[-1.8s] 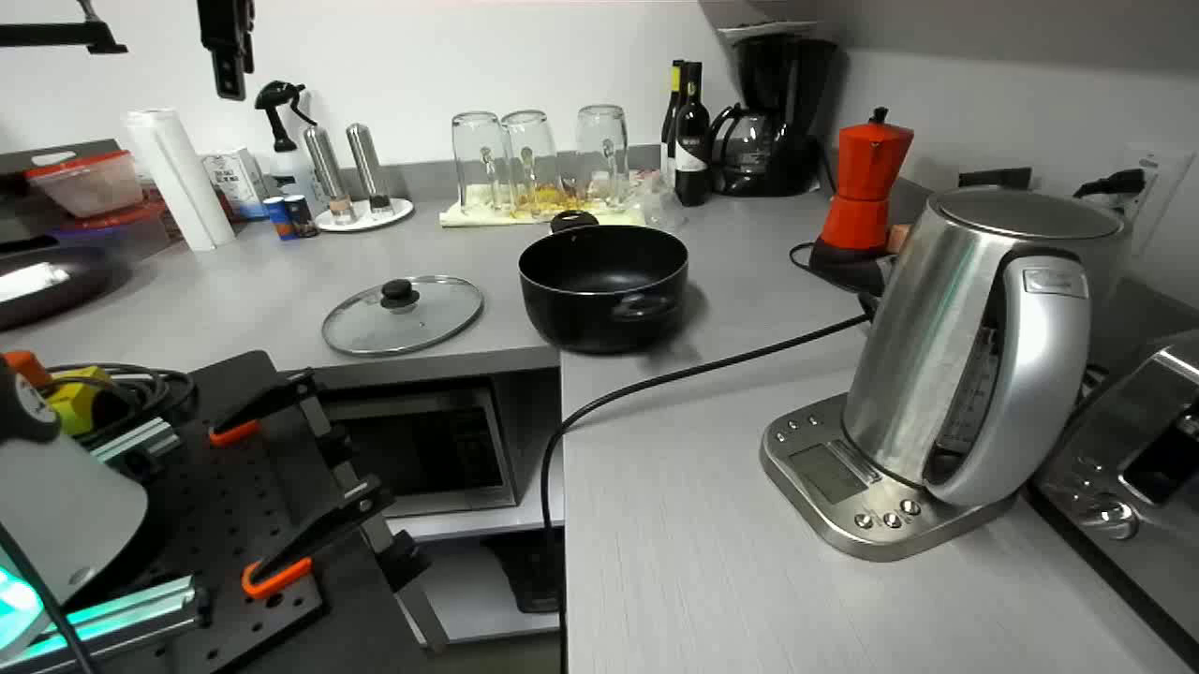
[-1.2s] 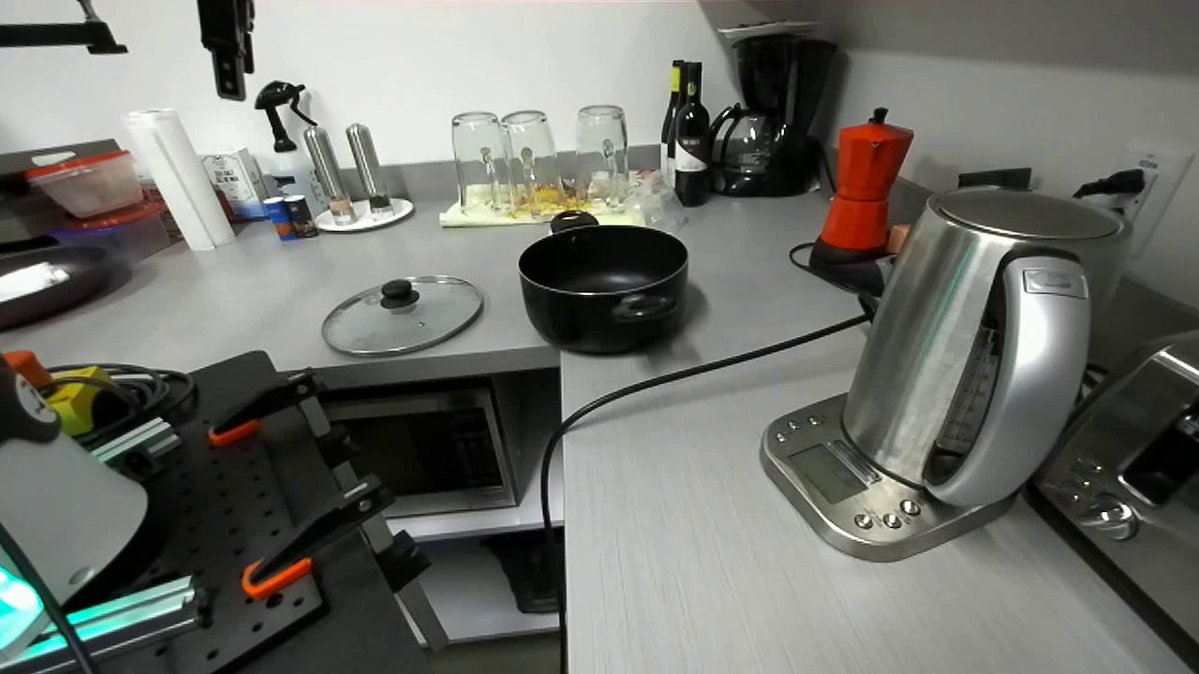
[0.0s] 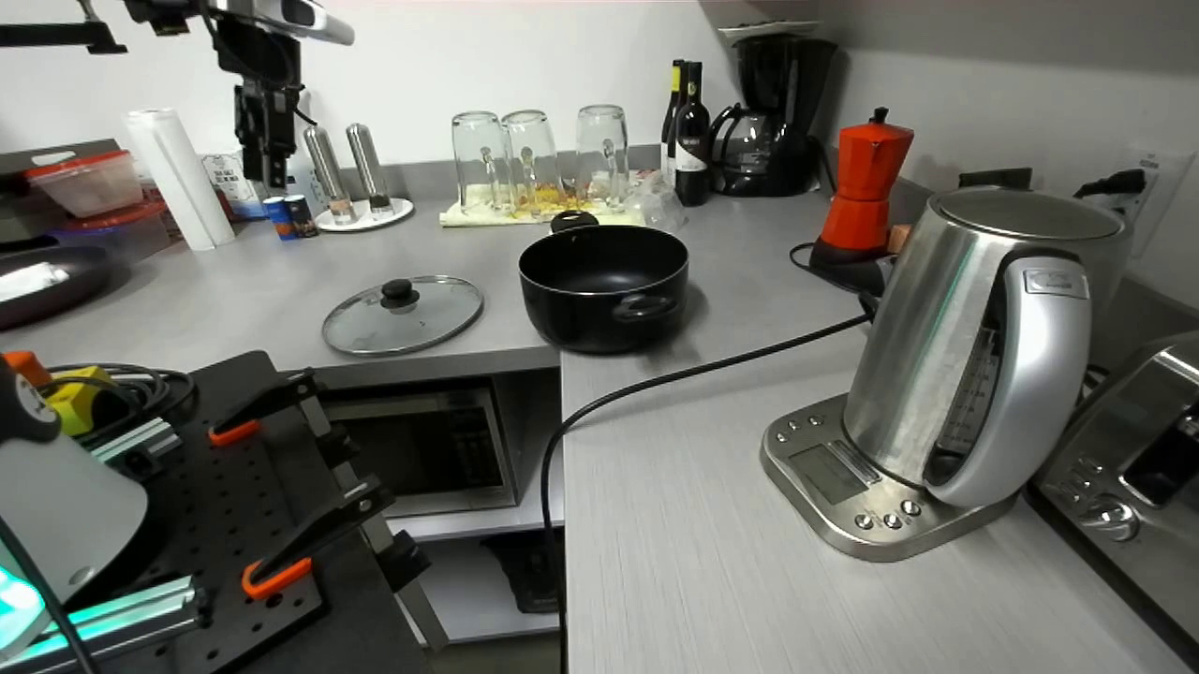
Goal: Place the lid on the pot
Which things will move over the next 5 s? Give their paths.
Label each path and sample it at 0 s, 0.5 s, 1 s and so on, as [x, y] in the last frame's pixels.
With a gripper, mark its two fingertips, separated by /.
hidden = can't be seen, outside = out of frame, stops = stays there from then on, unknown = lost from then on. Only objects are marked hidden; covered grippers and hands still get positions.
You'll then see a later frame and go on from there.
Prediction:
glass lid with black knob: [403, 315] [403, 315] [403, 315] [403, 315] [403, 315] [401, 313] [401, 313] [398, 313] [394, 313] [388, 306] [377, 271]
gripper: [277, 192]/[258, 180] [335, 232]/[296, 226] [371, 260]/[325, 256] [391, 280]/[340, 276] [400, 291]/[346, 288] [405, 294]/[350, 292] [412, 289]/[357, 289] [414, 287]/[359, 288] [405, 292]/[373, 293] [401, 290]/[372, 291] [381, 250]/[353, 252]

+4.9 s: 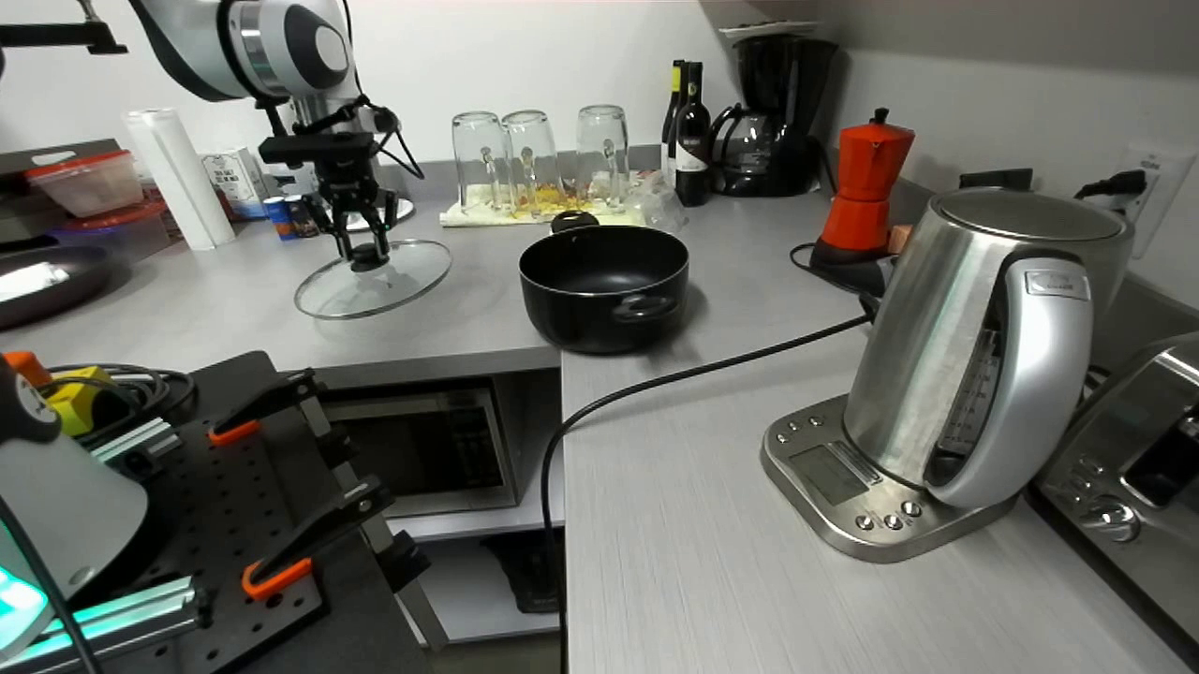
glass lid with black knob: [373, 277] [406, 234] [442, 194] [497, 175] [540, 175] [572, 196] [586, 222] [592, 233] [593, 240] [592, 251] [595, 255]
gripper: [383, 258]/[354, 259] [394, 204]/[366, 207] [444, 168]/[418, 170] [499, 148]/[475, 148] [543, 148]/[520, 145] [575, 178]/[554, 172] [590, 204]/[572, 195] [593, 215]/[578, 204] [596, 220]/[581, 209] [594, 233]/[579, 221] [597, 237]/[582, 224]

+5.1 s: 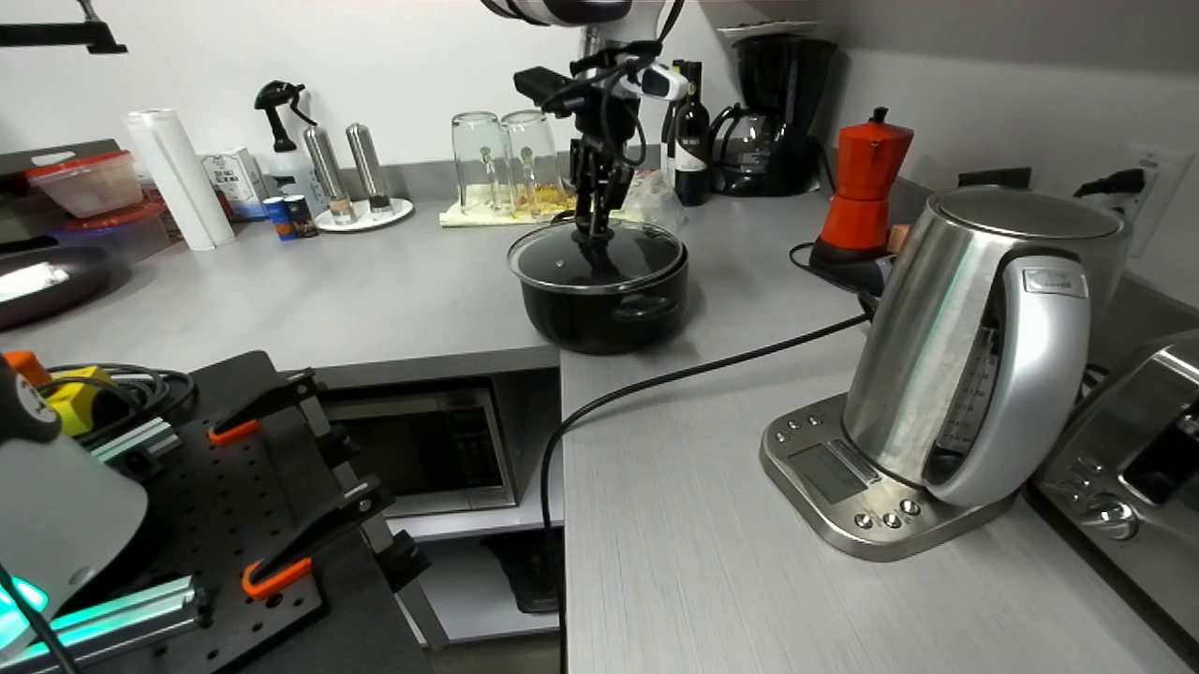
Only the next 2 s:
gripper: [598, 237]/[583, 225] [601, 237]/[587, 224] [607, 239]/[593, 227] [609, 239]/[594, 226] [606, 209]/[576, 188]

